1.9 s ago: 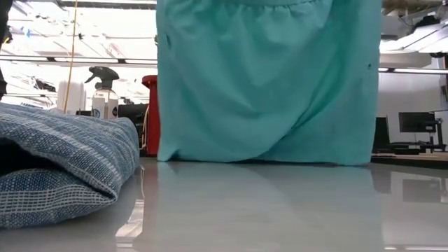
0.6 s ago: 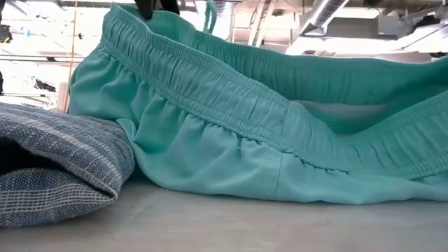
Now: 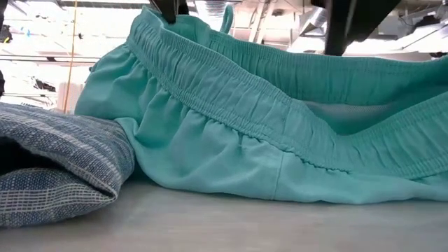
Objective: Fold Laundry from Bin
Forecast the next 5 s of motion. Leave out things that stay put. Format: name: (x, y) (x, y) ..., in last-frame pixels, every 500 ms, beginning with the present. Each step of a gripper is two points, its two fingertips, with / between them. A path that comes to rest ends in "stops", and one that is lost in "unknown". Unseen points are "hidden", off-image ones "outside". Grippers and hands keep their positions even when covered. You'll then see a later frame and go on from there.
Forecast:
turquoise shorts: (263, 119) (259, 118) (246, 115) (245, 126) (245, 127) (245, 127) (246, 128) stops
left gripper: (170, 23)/(174, 22) (165, 11)/(169, 10) outside outside outside outside (38, 65)/(45, 62) (32, 85)/(58, 83) (11, 95)/(55, 94) (26, 83)/(50, 81) (36, 76)/(43, 73)
right gripper: (332, 56)/(338, 56) (338, 82)/(344, 80) (332, 83)/(337, 81) (324, 84)/(329, 82) (313, 89)/(318, 87) (305, 90)/(310, 88) (303, 92)/(308, 90) (302, 91)/(307, 89) (300, 90)/(305, 88) (298, 89)/(303, 87) (298, 83)/(303, 81)

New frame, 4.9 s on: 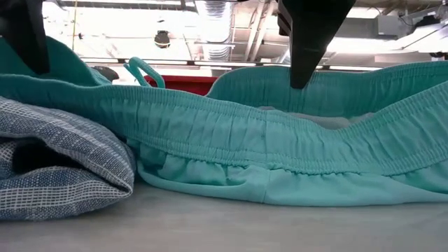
turquoise shorts: (247, 128) (256, 122) (265, 108) (267, 85) (255, 88) (244, 100) (228, 116) (221, 121) stops
left gripper: (41, 74)/(47, 71) (18, 87)/(25, 83) (2, 97)/(10, 91) outside (169, 3)/(172, 2) (166, 14)/(170, 13) (163, 26)/(166, 25) (163, 31)/(166, 30) (163, 32)/(167, 31) stops
right gripper: (296, 88)/(301, 87) (306, 61)/(311, 60) (313, 43)/(318, 41) outside (320, 5)/(323, 4) (317, 16)/(323, 13) outside outside (316, 76)/(358, 69) (297, 144)/(330, 139) (312, 96)/(338, 88)

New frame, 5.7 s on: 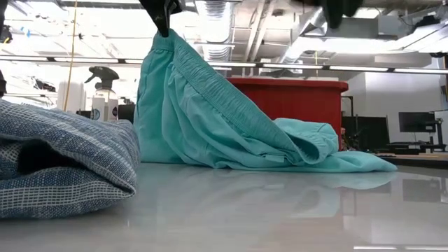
turquoise shorts: (220, 122) (220, 122) (220, 122) (220, 122) (220, 122) (218, 122) (227, 121) (250, 96) (281, 81) (293, 77) (283, 74)
left gripper: (164, 37)/(167, 36) (163, 37)/(167, 36) (164, 37)/(167, 36) (164, 37)/(167, 36) (164, 37)/(167, 36) (165, 37)/(168, 36) (157, 38)/(161, 36) (154, 29)/(158, 29) outside outside outside
right gripper: (333, 29)/(349, 17) (337, 75)/(368, 74) (314, 111)/(341, 124) (305, 125)/(331, 143) (300, 134)/(328, 154) (293, 149)/(317, 173) (296, 91)/(305, 95) (317, 40)/(321, 39) outside outside outside

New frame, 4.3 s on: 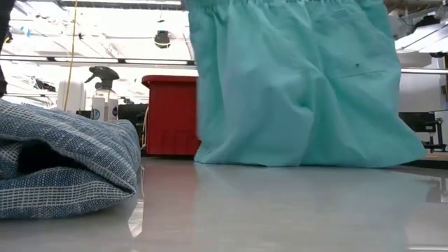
turquoise shorts: (298, 81) (286, 70) (278, 79) (272, 86) (266, 87) (255, 129) (250, 157) stops
left gripper: outside outside outside (69, 9)/(73, 7) outside outside outside (183, 30)/(190, 3) (131, 55)/(152, 48) (134, 111)/(153, 114) (151, 125)/(169, 122)
right gripper: outside outside outside outside outside outside outside (322, 46)/(328, 43) (278, 92)/(276, 83) (295, 57)/(293, 42) (301, 51)/(299, 34)

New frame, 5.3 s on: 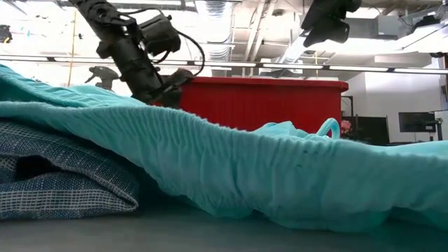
turquoise shorts: (250, 157) (250, 157) (250, 157) (250, 157) (250, 157) (248, 156) (237, 148) (221, 141) (210, 136) stops
left gripper: (161, 133)/(178, 127) (158, 133)/(175, 127) (145, 133)/(165, 130) (151, 134)/(170, 131) (156, 136)/(175, 131) (188, 119)/(192, 116) (191, 86)/(195, 84) (189, 68)/(193, 66) (187, 59)/(191, 56) (189, 52)/(192, 50) (188, 53)/(191, 51)
right gripper: (305, 47)/(302, 29) (305, 47)/(302, 29) (306, 48)/(303, 30) (304, 43)/(303, 25) (301, 37)/(302, 21) outside (332, 100)/(337, 94) (288, 134)/(294, 128) (261, 88)/(267, 82) (277, 22)/(282, 18) outside

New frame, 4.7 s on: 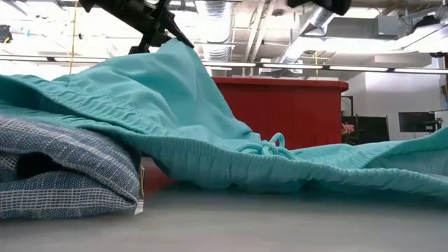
turquoise shorts: (206, 131) (212, 135) (214, 137) (214, 137) (214, 137) (205, 133) (195, 129) (200, 127) (228, 128) (257, 123) (310, 116)
left gripper: (190, 49)/(194, 48) (186, 55)/(189, 53) (183, 58)/(186, 56) (183, 58)/(186, 56) (183, 57)/(187, 55) (185, 53)/(189, 51) (187, 49)/(191, 47) (188, 47)/(192, 45) outside outside (270, 29)/(273, 27)

